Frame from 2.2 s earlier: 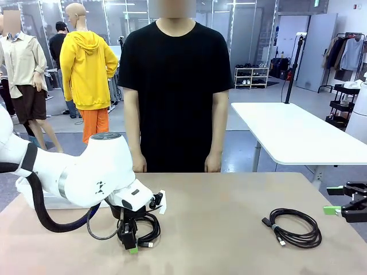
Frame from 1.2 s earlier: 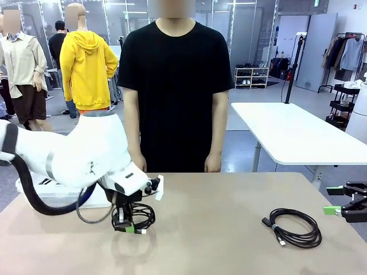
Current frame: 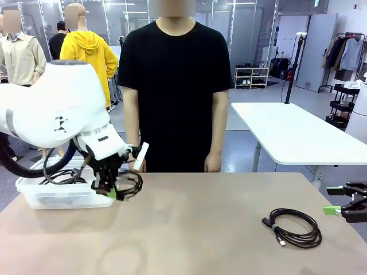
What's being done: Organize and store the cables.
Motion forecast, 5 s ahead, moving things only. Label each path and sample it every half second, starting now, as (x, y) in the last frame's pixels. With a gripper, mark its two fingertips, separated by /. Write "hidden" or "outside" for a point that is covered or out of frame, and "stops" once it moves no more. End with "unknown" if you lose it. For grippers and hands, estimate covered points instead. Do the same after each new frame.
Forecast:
coiled black cable: (122, 186) (85, 148) (70, 157) (55, 166) (61, 173) stops
robot's left gripper: (113, 197)/(114, 193) (76, 160)/(77, 157) (38, 167)/(38, 164) (48, 176)/(48, 174) (51, 185)/(55, 172) (50, 178)/(55, 163) (49, 176)/(54, 159) (49, 177)/(54, 160) (47, 169)/(49, 153) (3, 160)/(9, 141) outside

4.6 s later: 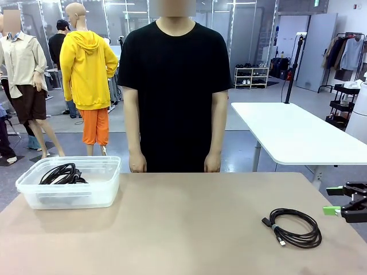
coiled black cable with grey strap: (294, 229) (294, 229) (294, 229) (294, 229) (294, 229) (294, 229) (294, 229) (294, 229) (294, 229) (291, 229) (284, 213)
robot's right gripper: (328, 193)/(324, 210) (328, 193)/(325, 210) (328, 193)/(325, 210) (328, 193)/(325, 210) (319, 191)/(314, 205) (297, 186)/(284, 193) (289, 206)/(272, 213) (287, 223)/(269, 230) (280, 232)/(270, 237) (277, 230)/(269, 235) (273, 223)/(271, 224)

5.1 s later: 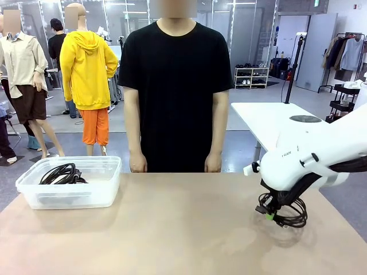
coiled black cable with grey strap: (283, 210) (274, 198) (274, 198) (252, 202) (201, 206) (168, 209) (165, 217) (162, 222) stops
robot's right gripper: (273, 217)/(270, 218) (263, 203)/(260, 204) (262, 203)/(260, 204) (239, 208)/(235, 209) (189, 210)/(186, 212) (154, 217)/(151, 219) (156, 219)/(139, 230) (160, 212)/(138, 226) (186, 195)/(166, 208) (246, 185)/(233, 198) (311, 185)/(308, 199)

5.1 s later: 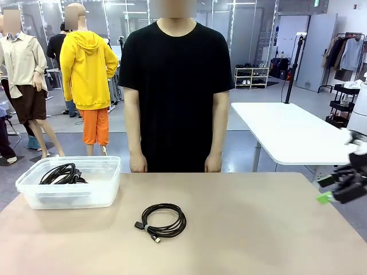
robot's left gripper: outside outside outside (49, 193)/(62, 169) (109, 206)/(117, 184) (126, 207)/(131, 186) (123, 206)/(129, 184) (137, 205)/(136, 186) (153, 200)/(140, 186) (155, 205)/(135, 196) (154, 215)/(124, 215)
robot's right gripper: (323, 186)/(322, 201) (360, 203)/outside stops

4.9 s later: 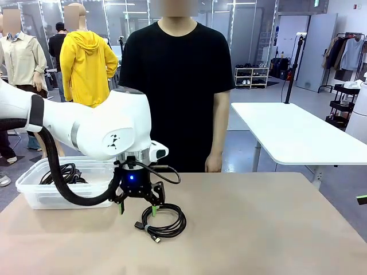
coiled black cable with grey strap: (162, 222) (162, 222) (162, 222) (162, 222) (156, 207) (149, 193) (141, 179) (138, 179) (102, 164) (89, 160) (87, 167)
robot's left gripper: (154, 212)/(125, 209) (160, 219)/(132, 227) (162, 221)/(136, 230) (151, 230)/(146, 232) (148, 227)/(141, 230) (145, 210)/(141, 211) (121, 173)/(117, 173) (121, 173)/(117, 173) (87, 156)/(84, 156) (65, 154)/(62, 154) (72, 165)/(69, 165)

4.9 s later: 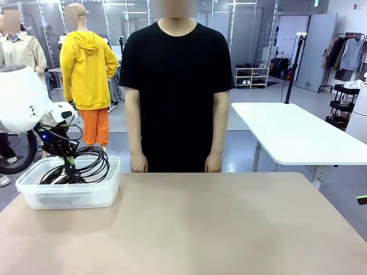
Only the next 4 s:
coiled black cable with grey strap: (87, 165) (90, 173) (89, 174) stops
robot's left gripper: (72, 161)/(69, 161) (78, 175)/(71, 175) (83, 171)/(64, 171) (81, 163)/(59, 163) (82, 164)/(59, 164) (82, 162)/(60, 162) (74, 136)/(59, 129) (18, 149)/(17, 136) outside

